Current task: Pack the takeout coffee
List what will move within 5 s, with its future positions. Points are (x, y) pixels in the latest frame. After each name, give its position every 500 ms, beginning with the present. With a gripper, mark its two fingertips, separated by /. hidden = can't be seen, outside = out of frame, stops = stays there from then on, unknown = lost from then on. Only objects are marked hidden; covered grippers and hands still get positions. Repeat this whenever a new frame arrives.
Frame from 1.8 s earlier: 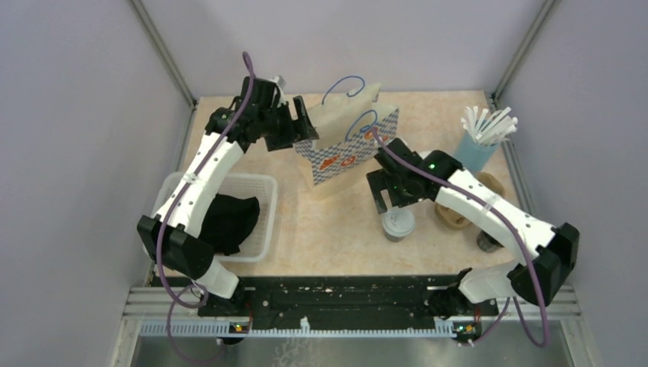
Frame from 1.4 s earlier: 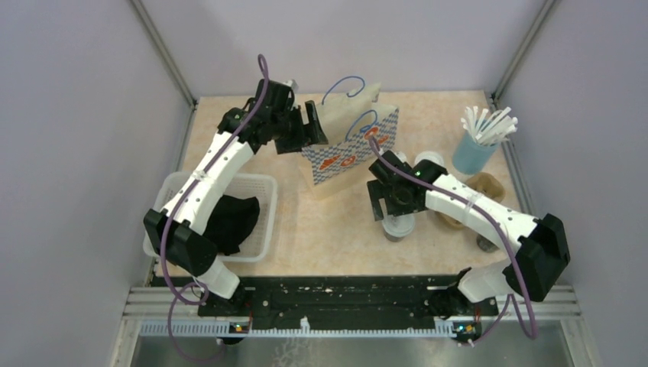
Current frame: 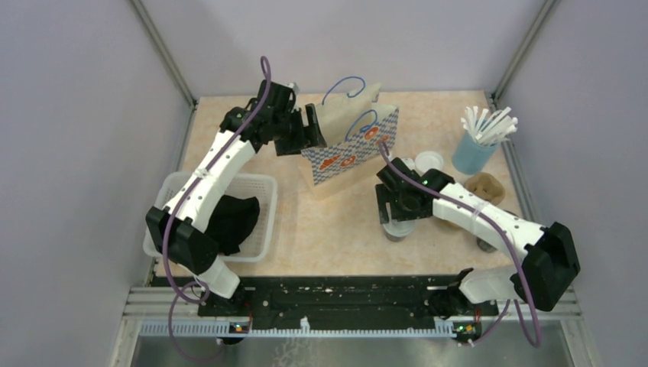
checkered paper bag: (347, 142) (347, 142) (346, 142) (338, 140) (332, 138) (332, 138) (332, 138) (332, 138) (332, 138) (333, 133) (334, 127)
dark coffee cup with white lid: (398, 224) (401, 195) (406, 158) (406, 124) (398, 123) (400, 121) (406, 123) (407, 125) (406, 126) (374, 130) (350, 126)
robot's left gripper: (301, 152)/(325, 145) (310, 146)/(330, 139) (305, 140)/(319, 138) (286, 124)/(297, 125) (268, 121)/(295, 112) (299, 161)/(311, 138) (301, 149)/(305, 125) (310, 145)/(312, 127) (317, 137)/(318, 129) (314, 134)/(314, 134) (312, 131)/(312, 131)
robot's right gripper: (387, 218)/(413, 215) (393, 206)/(418, 202) (410, 143)/(439, 138) (402, 125)/(432, 118) (396, 123)/(424, 115) (403, 125)/(432, 117) (411, 128)/(440, 121) (410, 129)/(440, 123) (410, 129)/(439, 123) (384, 136)/(408, 122) (339, 127)/(362, 112)

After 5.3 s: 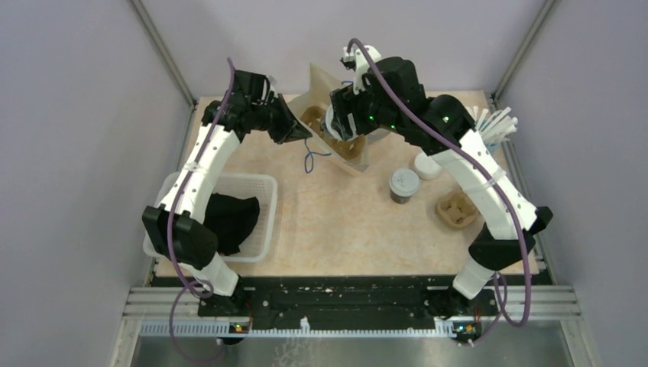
checkered paper bag: (335, 124) (335, 126) (333, 125) (331, 127) (328, 131) (327, 133) (322, 141) (318, 147) (316, 149) stops
brown pulp cup carrier: (333, 133) (335, 133) (333, 138) (331, 137) (332, 142) (331, 146) (326, 158) (323, 162) (319, 163) (315, 164) (313, 165)
robot's left gripper: (310, 134)/(310, 134) (309, 138)/(309, 138) (307, 139)/(307, 139) (305, 142)/(305, 142) (302, 150)/(302, 150) (301, 150)/(301, 150) (297, 160)/(297, 160) (291, 169)/(291, 169) stops
robot's right gripper: (335, 123)/(359, 110) (331, 132)/(352, 115) (327, 142)/(345, 124) (338, 141)/(356, 124) (335, 144)/(352, 127) (333, 149)/(347, 132) (324, 160)/(336, 141) (327, 162)/(338, 141) (328, 165)/(339, 145) stops

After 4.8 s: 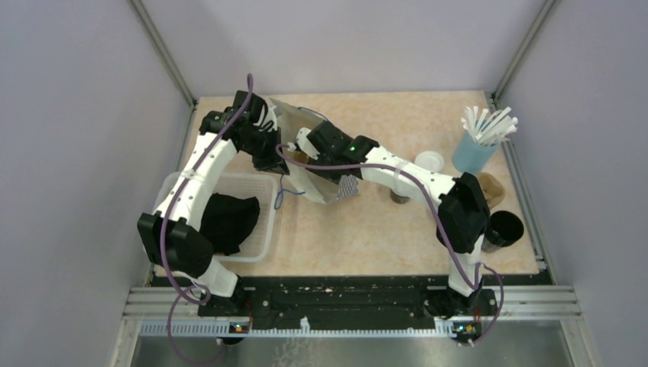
checkered paper bag: (314, 152) (313, 151) (316, 148) (320, 144) (322, 142) (323, 141) (323, 142) (325, 145) (327, 148) stops
robot's left gripper: (288, 173)/(288, 173) (286, 172)/(286, 172) (282, 165)/(282, 165) (283, 161)/(283, 161) (284, 158)/(284, 158) (284, 158)/(284, 158) (284, 156)/(286, 155) (283, 167)/(296, 161) stops
robot's right gripper: (333, 171)/(343, 151) (330, 170)/(340, 150) (326, 173)/(337, 154) (328, 179)/(340, 161) (328, 177)/(341, 161) (328, 177)/(342, 162) (327, 174)/(341, 159) (319, 169)/(341, 151) (314, 163)/(339, 145) (300, 127)/(328, 111) (415, 142)/(453, 139)

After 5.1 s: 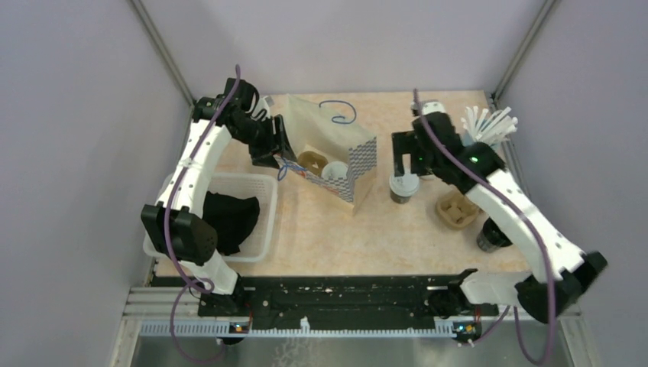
robot's right gripper: (399, 164)/(434, 159) (390, 179)/(420, 177) (393, 185)/(422, 180) (395, 189)/(417, 173) stops

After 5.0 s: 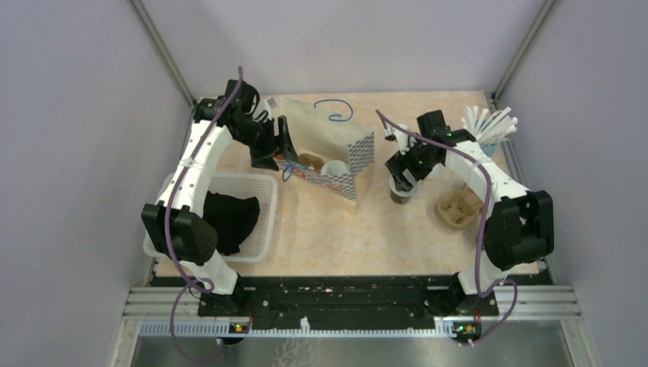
checkered paper bag: (327, 152) (327, 152) (327, 152) (327, 152) (327, 152) (327, 152) (327, 152) (327, 152) (326, 151) (338, 163) (344, 172)
dark coffee cup with white lid: (335, 172) (335, 172) (335, 172) (335, 172) (335, 172) (335, 172) (335, 172) (335, 172) (334, 172) (343, 184) (347, 194)
dark coffee cup with white lid: (403, 187) (403, 187) (403, 187) (403, 187) (403, 187) (403, 187) (404, 185) (403, 171) (360, 126) (324, 133) (322, 149)
brown pulp cup carrier: (323, 168) (323, 168) (323, 168) (323, 168) (323, 168) (323, 168) (323, 168) (323, 168) (323, 169) (331, 178) (336, 186)
robot's left gripper: (279, 169)/(299, 161) (279, 169)/(299, 161) (280, 169)/(299, 161) (280, 169)/(299, 161) (280, 169)/(299, 161) (280, 169)/(299, 161) (280, 169)/(299, 161) (280, 170)/(300, 161) (289, 171)/(303, 162) (305, 181)/(312, 176) (304, 194)/(319, 187)
robot's right gripper: (398, 188)/(415, 171) (397, 191)/(414, 173) (397, 191)/(414, 172) (398, 190)/(415, 171) (398, 189)/(414, 171) (397, 190)/(413, 172) (398, 188)/(412, 173) (408, 172)/(428, 160) (380, 128)/(401, 108) (310, 143)/(328, 122) (320, 155)/(340, 135)

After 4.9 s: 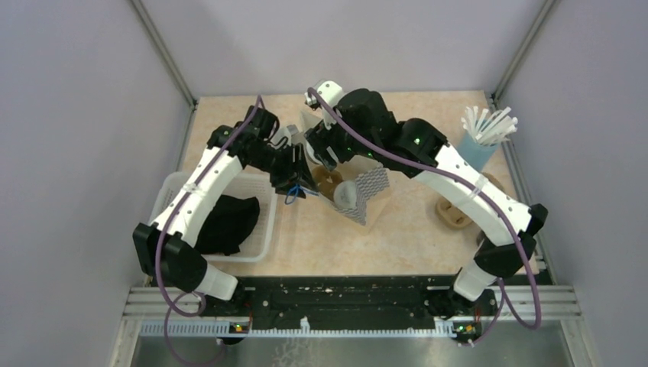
dark coffee cup with white lid: (346, 195) (352, 192) (354, 191) (354, 191) hidden hidden hidden (356, 196) (361, 190) stops
dark coffee cup with white lid: (320, 149) (333, 152) (330, 155) (333, 153) (332, 156) (332, 156) (332, 158) (331, 162) hidden hidden hidden
brown pulp cup carrier: (335, 187) (339, 185) (342, 184) (342, 183) (342, 183) (342, 183) (342, 183) (343, 185) (349, 182) stops
robot's left gripper: (306, 195)/(318, 189) (285, 180)/(311, 172) (281, 122)/(309, 116) (297, 130)/(312, 128) (308, 127)/(310, 127) (308, 135)/(323, 136) (312, 135)/(312, 135) (316, 133)/(316, 133) (321, 128)/(321, 128) (321, 132)/(321, 132) (317, 133)/(317, 133)
robot's right gripper: (317, 153)/(337, 133) (330, 155)/(351, 136) (328, 157)/(348, 137) (330, 157)/(350, 138) (328, 163)/(347, 144) (327, 162)/(346, 144) (329, 164)/(347, 146) (328, 167)/(345, 147) (330, 171)/(346, 151) (333, 164)/(349, 144) (331, 166)/(347, 146)

